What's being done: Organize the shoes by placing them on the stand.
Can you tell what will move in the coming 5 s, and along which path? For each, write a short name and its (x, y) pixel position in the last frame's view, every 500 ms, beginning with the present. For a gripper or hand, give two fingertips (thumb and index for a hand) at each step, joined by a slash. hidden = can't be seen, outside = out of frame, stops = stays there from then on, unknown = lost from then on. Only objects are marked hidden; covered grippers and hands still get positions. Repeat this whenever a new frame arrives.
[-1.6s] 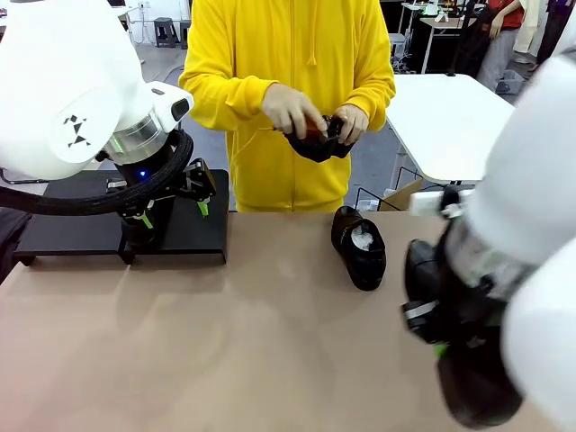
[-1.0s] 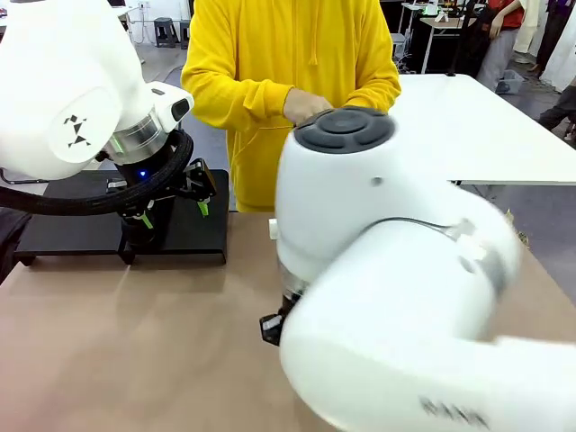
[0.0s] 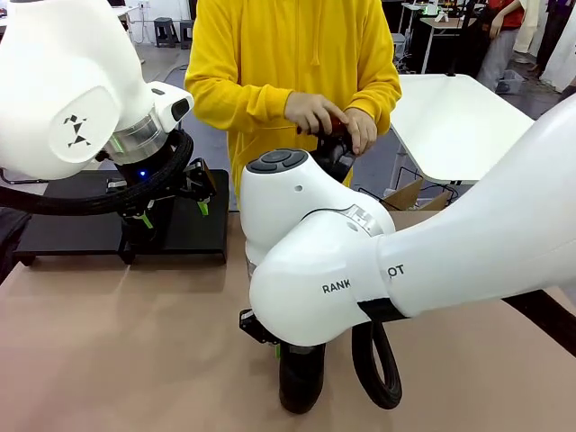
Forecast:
black leather shoe: (333, 151) (336, 152) (338, 153) (335, 157) (333, 158) (329, 162) (336, 148) (342, 135) (348, 123) stops
brown wooden shoe brush: (326, 127) (328, 136) (330, 146) (328, 152) (332, 153) (326, 159) (326, 140) (326, 121) (327, 104) (331, 97) (327, 92)
hand on the left: (335, 115)/(347, 122) (335, 127)/(347, 138) (335, 139)/(347, 153) (336, 146)/(347, 163) (339, 146)/(351, 160) (333, 147)/(345, 160) (331, 128)/(343, 136) (329, 109)/(342, 111) (328, 93)/(342, 90) (333, 84)/(347, 80) (329, 80)/(344, 75)
hand on the right: (346, 119)/(356, 151) (344, 122)/(354, 152) (343, 125)/(353, 153) (338, 128)/(351, 158) (337, 129)/(352, 158) (337, 132)/(352, 155) (341, 121)/(353, 148) (346, 110)/(354, 141) (350, 99)/(355, 135) (354, 92)/(356, 129) (367, 99)/(339, 128)
robot's left gripper: (204, 211)/(155, 221) (204, 212)/(155, 221) (203, 212)/(155, 221) (203, 212)/(155, 221) (203, 212)/(154, 221) (203, 211)/(154, 221) (204, 213)/(155, 223) (242, 271)/(193, 286) (274, 302)/(224, 307) (274, 327)/(224, 327) (292, 341)/(241, 341)
robot's right gripper: (286, 352)/(279, 352) (298, 352)/(265, 353) (308, 349)/(253, 352) (309, 350)/(256, 353) (312, 341)/(257, 345) (408, 309)/(351, 311) (498, 275)/(449, 266) (491, 275)/(442, 268) stops

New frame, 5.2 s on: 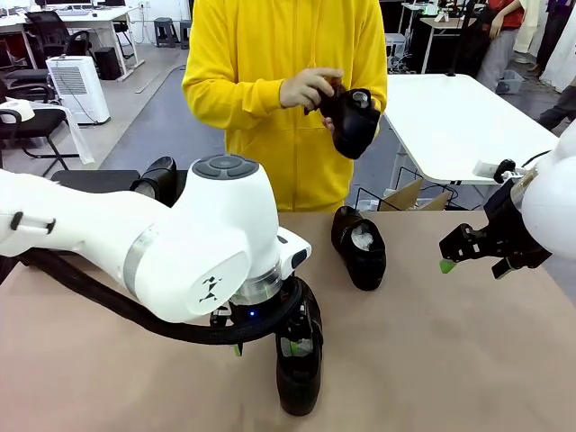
black leather shoe: (298, 347) (297, 347) (297, 347) (288, 330) (269, 286) (205, 197) (187, 180) (187, 186) (188, 191) (190, 196) (192, 200)
black leather shoe: (349, 121) (353, 124) (358, 127) (360, 129) (362, 129) (360, 129) (363, 128) (366, 126) (369, 129) (371, 107) (367, 110)
brown wooden shoe brush: (324, 91) (326, 97) (328, 103) (332, 106) (339, 107) (349, 101) (346, 103) (340, 105) (326, 111) (332, 109) (331, 113)
hand on the left: (327, 78)/(342, 74) (331, 84)/(344, 81) (334, 90)/(347, 89) (340, 93)/(352, 93) (348, 93)/(361, 93) (353, 88)/(370, 84) (352, 88)/(367, 85) (347, 90)/(360, 88) (324, 97)/(339, 96) (337, 94)/(346, 108) (336, 98)/(342, 116)
hand on the right: (373, 104)/(330, 129) (374, 105)/(339, 138) (374, 107)/(347, 148) (375, 108)/(354, 154) (378, 106)/(358, 154) (378, 106)/(355, 155) (378, 106)/(356, 154) (377, 105)/(356, 152) (374, 106)/(347, 149) (353, 133)/(360, 127) (361, 113)/(354, 130)
robot's left gripper: (293, 349)/(243, 349) (291, 352)/(252, 353) (283, 354)/(270, 354) (277, 355)/(275, 355) (258, 313)/(256, 313) (186, 208)/(183, 208) (166, 184)/(164, 184) (170, 190)/(168, 190) (174, 197)/(172, 197) (177, 204)/(175, 204) (186, 204)/(172, 206)

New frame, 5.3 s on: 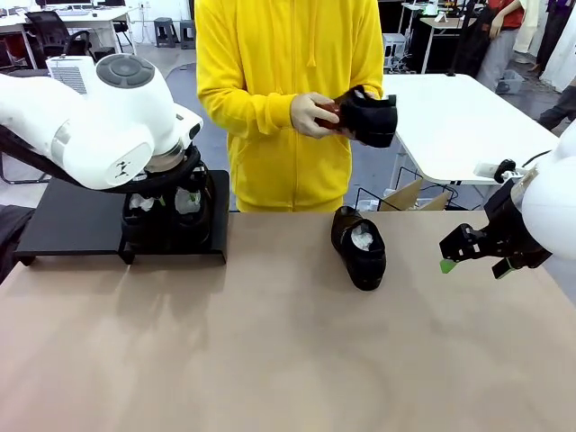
black leather shoe: (364, 115) (363, 129) (353, 130) (370, 166) (396, 211) (410, 242) (412, 247) stops
brown wooden shoe brush: (329, 115) (278, 127) (264, 133) (267, 133) (272, 132) (270, 132) (276, 135) (263, 132) (259, 136) (262, 139) (264, 143)
hand on the left: (333, 101)/(337, 120) (281, 114)/(283, 132) (266, 120)/(271, 139) (270, 121)/(273, 140) (276, 120)/(275, 139) (275, 119)/(271, 139) (280, 121)/(278, 141) (265, 120)/(264, 141) (261, 124)/(263, 143) (264, 128)/(263, 149) (266, 132)/(264, 154)
hand on the right: (371, 95)/(348, 136) (384, 116)/(348, 146) (360, 108)/(339, 145) (368, 141)/(372, 174) (387, 186)/(417, 211) (399, 218)/(439, 242) (409, 220)/(442, 245) (356, 203)/(365, 210) (325, 196)/(328, 206) (332, 199)/(337, 208) (338, 202)/(346, 209)
robot's left gripper: (193, 197)/(166, 201) (200, 180)/(157, 185) (201, 186)/(159, 191) (202, 184)/(160, 188) (224, 173)/(177, 176) (263, 241)/(215, 247) (274, 232)/(227, 237) stops
robot's right gripper: (494, 275)/(445, 267) (494, 275)/(445, 267) (494, 275)/(445, 267) (494, 275)/(445, 267) (494, 275)/(445, 267) (505, 275)/(455, 271) (533, 278)/(478, 281) (476, 254)/(427, 261) (408, 212)/(366, 219) (400, 210)/(360, 216) (393, 216)/(365, 219)

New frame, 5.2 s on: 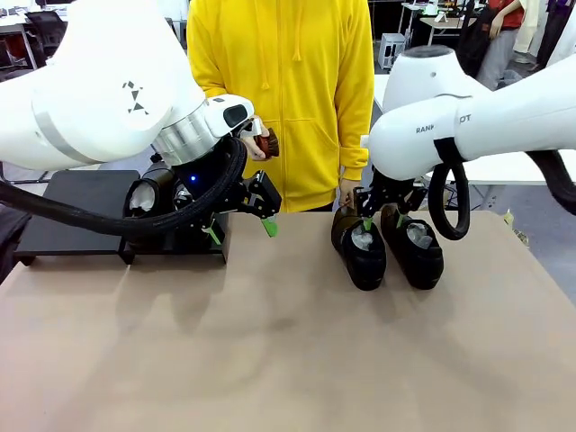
black leather shoe: (359, 248) (359, 248) (359, 248) (360, 248) (359, 248) (366, 252) (342, 324) (330, 342) (323, 343) (316, 344) (315, 344)
hand on the left: (267, 133)/(264, 157) (269, 134)/(266, 157) (268, 135)/(265, 158) (268, 137)/(266, 159) (269, 137)/(267, 160) (268, 135)/(269, 157) (267, 134)/(269, 157) (264, 134)/(265, 158) (261, 135)/(260, 159) (257, 135)/(255, 161) (256, 135)/(254, 160)
robot's right gripper: (395, 225)/(367, 226) (392, 240)/(365, 241) (388, 248)/(364, 249) (380, 251)/(373, 252) (376, 251)/(374, 251) (386, 251)/(384, 251) (364, 329)/(362, 329) (340, 346)/(338, 346) (336, 350)/(333, 350) (340, 344)/(317, 338) (368, 333)/(323, 324)

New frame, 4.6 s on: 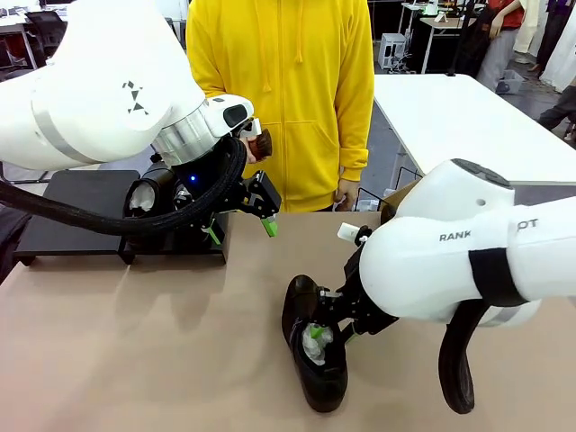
hand on the left: (256, 135)/(254, 161) (256, 135)/(254, 160) (255, 135)/(254, 158) (255, 136)/(253, 160) outside outside (262, 143)/(261, 165) (262, 143)/(261, 165) (263, 145)/(263, 166) stops
robot's left gripper: (272, 232)/(225, 238) (272, 232)/(225, 238) (272, 232)/(225, 238) (272, 232)/(225, 238) (294, 254)/(245, 257) (359, 305)/(303, 306) (394, 337)/(334, 338) (392, 331)/(337, 333) (383, 352)/(330, 356) (373, 359)/(335, 360) (351, 357)/(340, 357)
robot's right gripper: (342, 340)/(314, 333) (370, 333)/(323, 322) (363, 331)/(317, 320) (364, 331)/(317, 320) (447, 272)/(406, 247) (495, 272)/(455, 239) (486, 270)/(445, 238) stops

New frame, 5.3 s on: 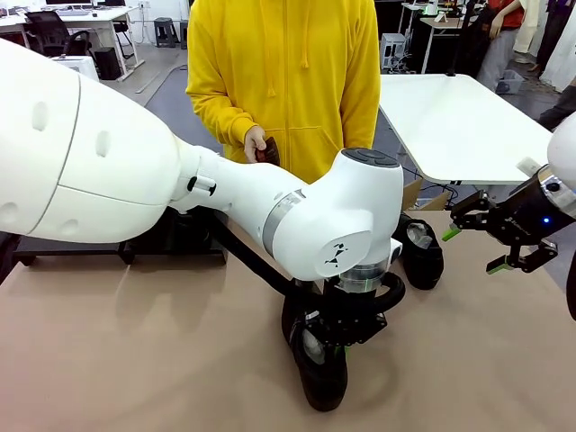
black leather shoe: (315, 342) (294, 290) (172, 197) (39, 163) (32, 170) (15, 176) (20, 185) (45, 195) (46, 198) (52, 201) (53, 202)
robot's left gripper: (342, 356)/(340, 356) (332, 304)/(330, 304) (193, 197)/(190, 197) (66, 167)/(63, 166) (72, 175)/(70, 175) (21, 177)/(19, 176) (32, 187)/(29, 187) (57, 202)/(55, 202) (55, 205)/(53, 205) (62, 207)/(56, 206) (74, 206)/(44, 201)

